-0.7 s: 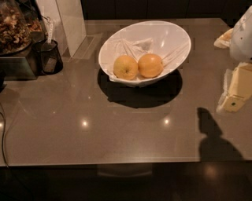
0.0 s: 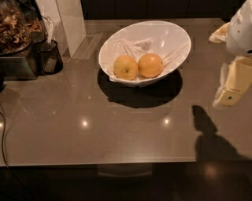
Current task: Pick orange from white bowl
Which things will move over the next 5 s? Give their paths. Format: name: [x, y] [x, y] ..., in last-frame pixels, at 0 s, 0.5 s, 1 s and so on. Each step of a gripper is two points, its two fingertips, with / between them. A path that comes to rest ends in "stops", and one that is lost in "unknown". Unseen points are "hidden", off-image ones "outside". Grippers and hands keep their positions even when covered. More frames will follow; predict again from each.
robot gripper: [217, 105]/[211, 39] [200, 91]/[192, 31] [191, 87]/[183, 29] [174, 79]/[164, 25] [164, 74]/[155, 26] [159, 71]/[151, 29] [153, 67]/[146, 32] [147, 63]/[139, 30] [147, 67]/[138, 35] [147, 72]/[138, 42] [147, 76]/[138, 48]

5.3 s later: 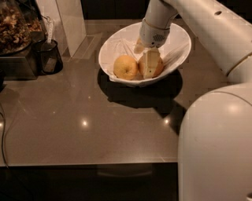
orange: [150, 66] [150, 66] [150, 66] [150, 66] [150, 66] [148, 65] [142, 63] [136, 60] [136, 52] [148, 44] [170, 42]
orange: [126, 68] [126, 68] [126, 68] [126, 68] [126, 68] [125, 67] [122, 65] [120, 63] [120, 62] [118, 62] [118, 62]
white paper-lined bowl: [144, 54] [144, 54] [144, 54] [144, 54] [144, 54] [144, 54] [141, 55] [138, 55] stops
robot gripper: [147, 78]/[137, 51] [153, 77]/[143, 51] [159, 75]/[151, 48] [157, 75]/[150, 51] [155, 76]/[149, 54] [151, 75]/[146, 56] [146, 73]/[139, 53] [140, 71]/[133, 50] [141, 63]/[132, 40] [154, 56]/[143, 31] [173, 57]/[164, 27]

